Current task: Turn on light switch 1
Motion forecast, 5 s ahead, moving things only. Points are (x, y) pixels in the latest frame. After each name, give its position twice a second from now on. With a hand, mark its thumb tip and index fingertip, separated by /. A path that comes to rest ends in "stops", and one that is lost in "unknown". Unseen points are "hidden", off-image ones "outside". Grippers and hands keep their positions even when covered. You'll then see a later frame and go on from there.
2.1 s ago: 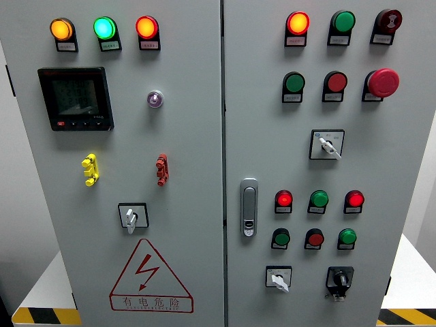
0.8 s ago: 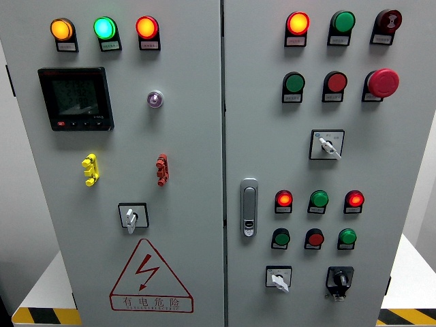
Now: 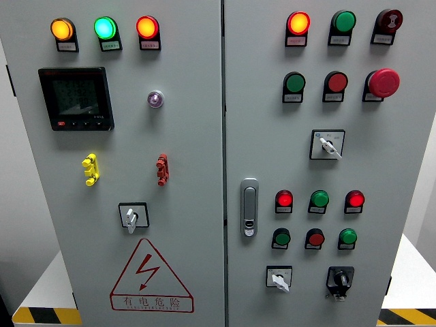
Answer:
left robot hand: outside outside outside outside (144, 291)/(138, 294) (146, 267)/(139, 272) (146, 244)/(138, 252) (142, 234)/(133, 244) (135, 230)/(126, 239) (134, 224)/(126, 231) (138, 219)/(127, 226)

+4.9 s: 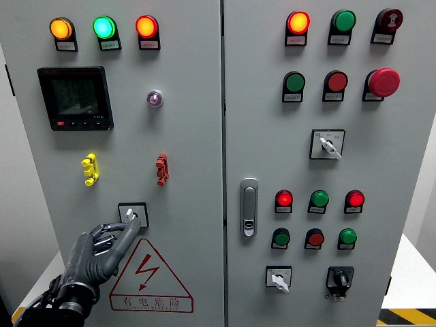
left robot hand: (137, 219)/(127, 227) (140, 217)/(127, 224) (139, 214)/(127, 224) (139, 212)/(127, 223) (137, 211)/(127, 223) (134, 211)/(127, 222) (135, 212)/(127, 223) (134, 212)/(127, 223) (133, 211)/(127, 222) stops

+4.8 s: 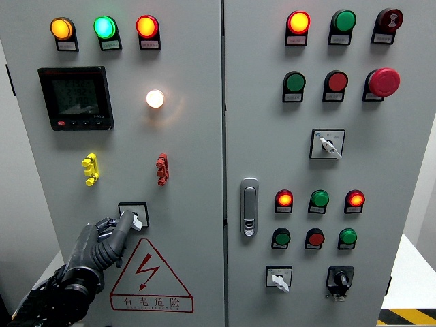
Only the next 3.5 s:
left robot hand: (129, 212)/(126, 223) (134, 213)/(126, 224) (142, 213)/(127, 228) (143, 221)/(129, 234) (133, 251)/(125, 262) outside outside outside

